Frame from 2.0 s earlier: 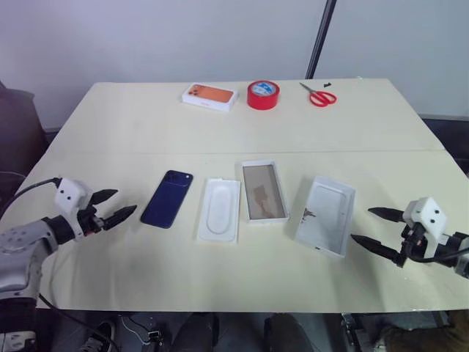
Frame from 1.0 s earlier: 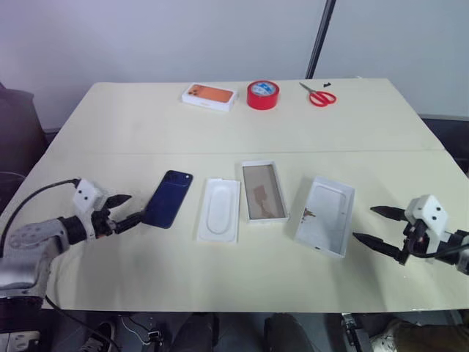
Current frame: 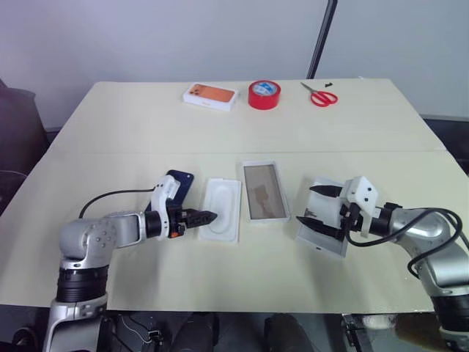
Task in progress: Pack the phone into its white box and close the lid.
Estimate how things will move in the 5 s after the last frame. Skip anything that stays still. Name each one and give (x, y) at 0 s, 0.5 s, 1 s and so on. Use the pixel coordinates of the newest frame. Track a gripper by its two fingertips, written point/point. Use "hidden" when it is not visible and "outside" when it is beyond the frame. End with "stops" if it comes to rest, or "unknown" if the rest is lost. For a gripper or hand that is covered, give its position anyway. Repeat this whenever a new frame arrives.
dark blue phone: (167, 199) (167, 199) (167, 199) (167, 199) (167, 199) (167, 199) (167, 199) (167, 199) (167, 199) (156, 201) (162, 202)
white insert tray: (219, 210) (222, 210) (217, 189) (210, 171) (230, 166) (234, 179) (240, 189) (241, 189) (239, 189) (231, 189) (232, 191)
white box base with brown interior: (264, 192) (264, 192) (264, 192) (262, 186) (239, 191) (239, 191) (239, 191) (241, 191) (239, 191) (231, 191) (232, 192)
white box lid with blue phone picture: (325, 216) (325, 216) (325, 216) (321, 216) (319, 219) (319, 219) (319, 219) (322, 220) (320, 220) (311, 216) (314, 213)
left gripper: (207, 215)/(218, 216) (206, 219)/(209, 218) (202, 200)/(204, 199) (196, 183)/(198, 182) (215, 180)/(218, 177) (220, 189)/(226, 186) (226, 196)/(234, 191) (180, 172)/(201, 180) (167, 172)/(188, 181) (147, 191)/(158, 189) (154, 199)/(165, 199)
right gripper: (309, 188)/(295, 217) (300, 185)/(287, 214) (266, 201)/(262, 234) (260, 211)/(259, 216) (239, 202)/(236, 222) (254, 191)/(248, 215) (270, 180)/(263, 201) (236, 183)/(235, 185) (235, 191)/(234, 193) (213, 173)/(213, 175) (178, 201)/(177, 205)

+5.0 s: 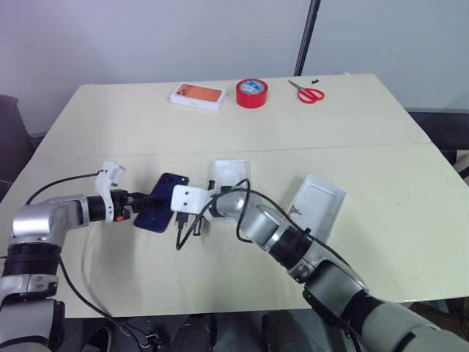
dark blue phone: (162, 202) (166, 203) (166, 202) (166, 202) (170, 204) (180, 202) (190, 201) (198, 180) (208, 179) (211, 174) (216, 180)
white insert tray: (232, 191) (234, 191) (233, 191) (233, 191) (234, 190) (238, 190) (242, 189) (244, 189) (245, 189) (237, 194) (228, 193)
white box base with brown interior: (232, 192) (234, 193) (233, 193) (233, 192) (234, 192) (238, 191) (242, 191) (244, 191) (245, 191) (237, 195) (228, 194)
left gripper: (154, 199)/(165, 199) (160, 208)/(173, 208) (163, 211)/(172, 210) (165, 213)/(171, 211) (169, 214)/(173, 212) (175, 209)/(178, 207) (181, 204)/(184, 202) (188, 185)/(190, 183) (199, 185)/(200, 183) (203, 180)/(204, 177) (207, 186)/(210, 183)
right gripper: (178, 201)/(177, 205) (179, 205)/(178, 209) (180, 206)/(179, 209) (181, 206)/(180, 210) (185, 197)/(183, 206) (205, 190)/(200, 206) (225, 183)/(217, 205) (240, 202)/(237, 225) (242, 211)/(241, 224) (234, 221)/(233, 225) (223, 219)/(222, 223)

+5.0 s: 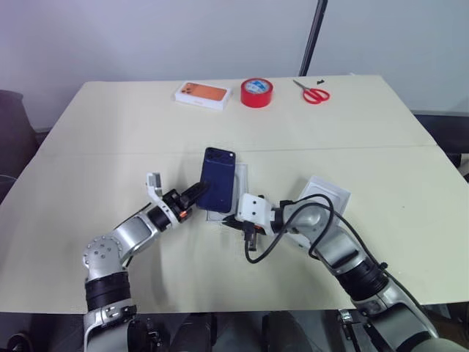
dark blue phone: (216, 180) (218, 183) (222, 187) (225, 190) (228, 193) (229, 193) (250, 205) (280, 218) (298, 222) (296, 221) (294, 220)
white insert tray: (228, 193) (229, 193) (228, 193) (228, 193) (228, 194) (229, 194) (250, 206) (280, 219) (298, 223) (296, 222) (294, 221)
white box base with brown interior: (228, 194) (228, 194) (228, 194) (228, 194) (228, 194) (229, 194) (250, 207) (280, 219) (298, 223) (296, 222) (294, 221)
white box lid with blue phone picture: (317, 216) (317, 218) (315, 217) (314, 216) (313, 216) (309, 215) (328, 223) (350, 227) (365, 225) (364, 224) (372, 224)
left gripper: (207, 186)/(210, 183) (207, 190)/(210, 188) (198, 188)/(205, 187) (190, 186)/(199, 187) (188, 189)/(199, 192) (207, 194)/(210, 195) (228, 204)/(231, 206) (256, 217)/(259, 219) (275, 225)/(278, 227) (267, 219)/(270, 221) (242, 206)/(245, 208)
right gripper: (223, 219)/(222, 223) (240, 199)/(235, 221) (250, 193)/(244, 214) (260, 188)/(252, 206) (261, 190)/(253, 208) (253, 197)/(251, 199) (271, 215)/(270, 218) (302, 225)/(301, 228) (321, 225)/(320, 228) (322, 228)/(321, 231) (333, 235)/(332, 238)

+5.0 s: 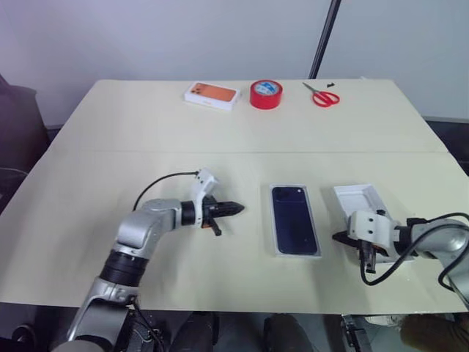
white box lid with blue phone picture: (372, 224) (376, 221) (376, 221) (369, 216) (330, 181) (279, 152) (257, 184) (249, 210) (260, 209) (282, 205) (287, 207)
left gripper: (242, 206)/(245, 208) (215, 192)/(223, 213) (206, 204)/(208, 230) (208, 210)/(210, 237) (209, 205)/(212, 230) (211, 193)/(217, 217) (219, 187)/(228, 210) (228, 193)/(236, 211) (250, 208)/(252, 211) (271, 199)/(273, 201) (268, 205)/(271, 207)
right gripper: (333, 235)/(332, 238) (356, 202)/(338, 226) (364, 210)/(339, 235) (356, 221)/(342, 237) (322, 196)/(319, 198) (273, 169)/(269, 168) (255, 200)/(252, 198) (248, 221)/(244, 220) (261, 210)/(258, 208) (300, 193)/(297, 194) (308, 196)/(306, 198)

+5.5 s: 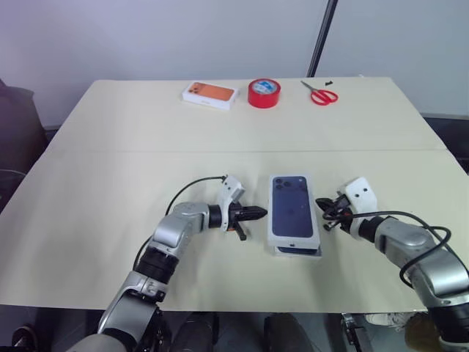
white box lid with blue phone picture: (292, 210) (295, 210) (297, 210) (294, 217) (292, 223) (290, 225) (293, 224) stops
left gripper: (266, 211)/(268, 213) (264, 212)/(266, 213) (270, 210)/(272, 212) (266, 218)/(269, 220) (264, 226)/(266, 229) (263, 227)/(266, 229) (266, 222)/(268, 224) (269, 217)/(271, 219) (270, 215)/(272, 217) (270, 212)/(272, 213) (269, 209)/(271, 211)
right gripper: (317, 199)/(315, 201) (318, 210)/(317, 212) (320, 213)/(319, 215) (318, 219)/(316, 222) (317, 226)/(315, 228) (316, 225)/(314, 227) (319, 221)/(317, 223) (322, 216)/(320, 219) (315, 209)/(314, 211) (309, 203)/(308, 205) (313, 198)/(312, 200)

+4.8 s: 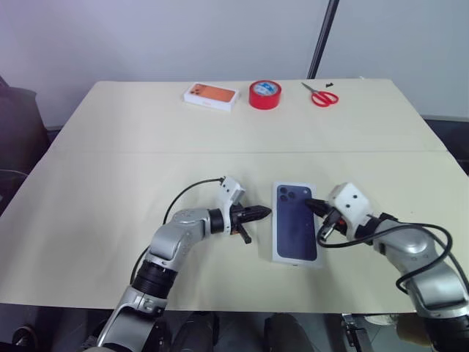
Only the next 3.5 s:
left gripper: (270, 210)/(272, 211) (270, 208)/(272, 210) (271, 206)/(273, 208) (271, 203)/(273, 204) (270, 201)/(272, 203) (273, 190)/(275, 192) (277, 189)/(279, 191) (278, 194)/(283, 199)
right gripper: (306, 199)/(304, 202) (315, 201)/(314, 204) (318, 207)/(316, 210) (319, 207)/(317, 209) (316, 204)/(315, 206) (316, 192)/(315, 195) (310, 204)/(308, 206) (304, 214)/(303, 216)

